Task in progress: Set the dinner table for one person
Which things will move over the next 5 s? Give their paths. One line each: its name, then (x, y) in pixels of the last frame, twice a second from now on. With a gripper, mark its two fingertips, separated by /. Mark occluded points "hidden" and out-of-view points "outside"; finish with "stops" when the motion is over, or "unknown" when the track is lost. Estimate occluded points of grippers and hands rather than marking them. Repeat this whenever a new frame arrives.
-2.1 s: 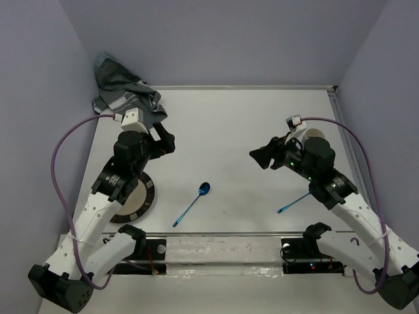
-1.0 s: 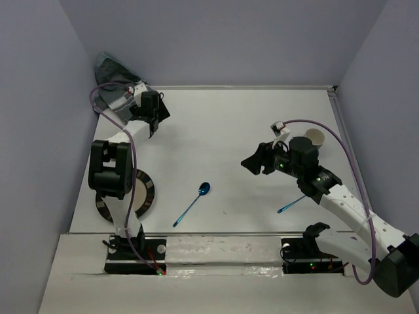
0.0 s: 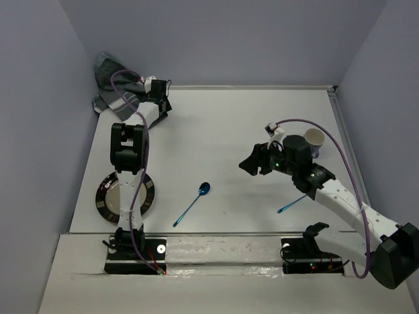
grey striped cloth placemat: (126, 91) (141, 103) (175, 123) (194, 130) stops
robot's left gripper: (155, 112)/(165, 108) (167, 112)/(167, 112) (217, 131)/(226, 125) (198, 121)/(209, 112) (187, 123)/(195, 114) (189, 121)/(197, 113) (190, 123)/(197, 115) (189, 120)/(195, 111) (189, 116)/(193, 110) (192, 112)/(192, 112) (192, 110)/(192, 110)
robot's right gripper: (238, 165)/(247, 162) (239, 164)/(247, 161) (240, 160)/(250, 156) (242, 159)/(249, 156) (243, 160)/(245, 159) (242, 161)/(244, 160) (242, 162)/(244, 161) (241, 163)/(243, 162) (240, 163)/(242, 162) (230, 162)/(241, 161) (213, 168)/(222, 169)

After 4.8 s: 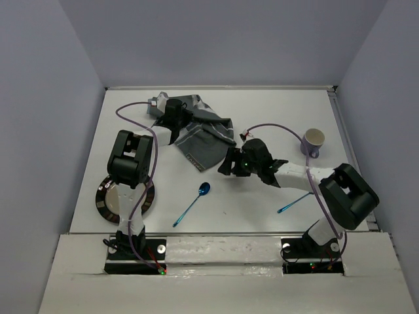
grey striped cloth placemat: (194, 130) (193, 129) (195, 127) (205, 118) (214, 110) (220, 115) (215, 93) (217, 83) (222, 117) (223, 135) (223, 139)
robot's left gripper: (193, 112)/(193, 112) (191, 106)/(191, 106) (190, 107)/(190, 107) (160, 55)/(160, 55) (114, 18)/(114, 18) (122, 52)/(122, 52) (139, 44)/(139, 44) (155, 105)/(155, 105) (162, 154)/(162, 154) (159, 160)/(159, 160) (158, 160)/(160, 158)
robot's right gripper: (219, 169)/(230, 169) (207, 165)/(213, 167) (210, 165)/(210, 165) (264, 102)/(264, 102) (306, 69)/(306, 69) (314, 72)/(314, 72) (294, 45)/(294, 45) (288, 108)/(288, 108) (280, 148)/(280, 148) (281, 158)/(281, 158) (277, 163)/(282, 164)

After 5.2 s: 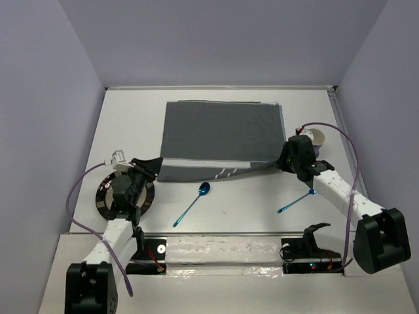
dark-rimmed plate: (125, 196) (125, 196) (125, 196) (125, 196) (125, 196) (140, 177) (169, 149) (215, 132) (215, 141) stops
robot's left gripper: (158, 158)/(160, 157) (160, 164)/(162, 162) (159, 133)/(162, 133) (139, 121)/(158, 126) (141, 128)/(161, 132) (130, 129)/(152, 130) (119, 132)/(142, 130) (126, 132)/(149, 131) (126, 132)/(149, 131) (126, 133)/(149, 133) (131, 135)/(154, 138)
robot's right gripper: (279, 161)/(284, 163) (277, 154)/(291, 157) (278, 159)/(278, 159) (182, 176)/(191, 175) (148, 194)/(155, 195) (148, 195)/(148, 195) (198, 139)/(198, 139) (233, 138)/(233, 138) (231, 143)/(233, 145) (260, 130)/(268, 134) (305, 123)/(317, 127)

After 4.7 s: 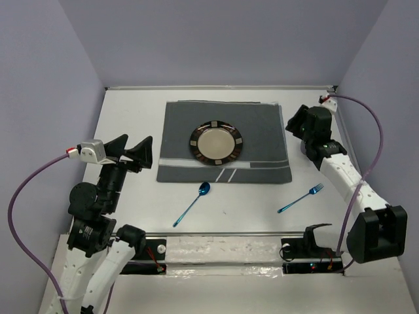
purple mug: (312, 143) (312, 143) (307, 139) (292, 126) (277, 113) (272, 105) (269, 107) stops
robot's left gripper: (128, 134)/(151, 135) (132, 135)/(155, 139) (133, 135)/(156, 139) (133, 135)/(156, 139) (134, 135)/(157, 138) (133, 134)/(156, 136) (134, 134)/(157, 136) (135, 136)/(157, 141) (136, 138)/(158, 145) (133, 140)/(154, 146) (131, 140)/(153, 146)
robot's right gripper: (288, 121)/(298, 126) (305, 131)/(316, 135) (308, 129)/(308, 129) (292, 98)/(292, 98) (271, 103)/(271, 103) (266, 98)/(266, 98) (257, 97)/(274, 96) (297, 151)/(306, 157) (303, 185)/(309, 194) (302, 193)/(307, 199) (302, 196)/(302, 196)

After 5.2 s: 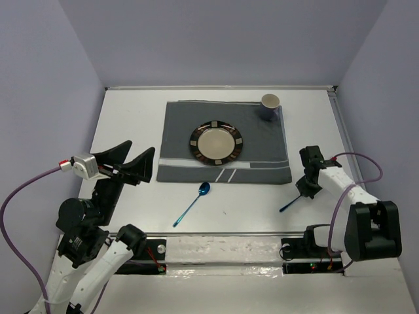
blue fork: (300, 196) (223, 154) (181, 160) (181, 153) (181, 145) stops
blue spoon: (192, 203) (192, 203) (192, 203) (192, 203) (192, 203) (192, 203) (192, 203) (192, 203) (194, 204) (207, 210) (231, 178)
robot's right gripper: (303, 195)/(303, 195) (226, 143)/(226, 143) (183, 153)/(183, 153) (181, 145)/(181, 145) (183, 140)/(183, 140) (177, 138)/(184, 139) (186, 181)/(197, 180) (193, 203)/(203, 203) (192, 201)/(200, 202) (209, 204)/(209, 204) (232, 175)/(232, 175)

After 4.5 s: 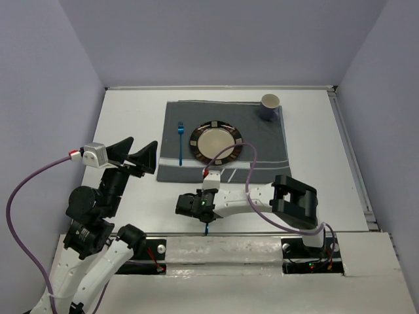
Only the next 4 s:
blue spoon: (208, 210) (233, 176) (254, 145) stops
robot's right gripper: (210, 204)/(210, 204) (233, 172)/(233, 172) (256, 141)/(256, 141) (256, 138)/(256, 138) (256, 140)/(256, 140) (253, 140)/(257, 140) (255, 124)/(259, 125) (269, 126)/(288, 122) (299, 143)/(318, 139)

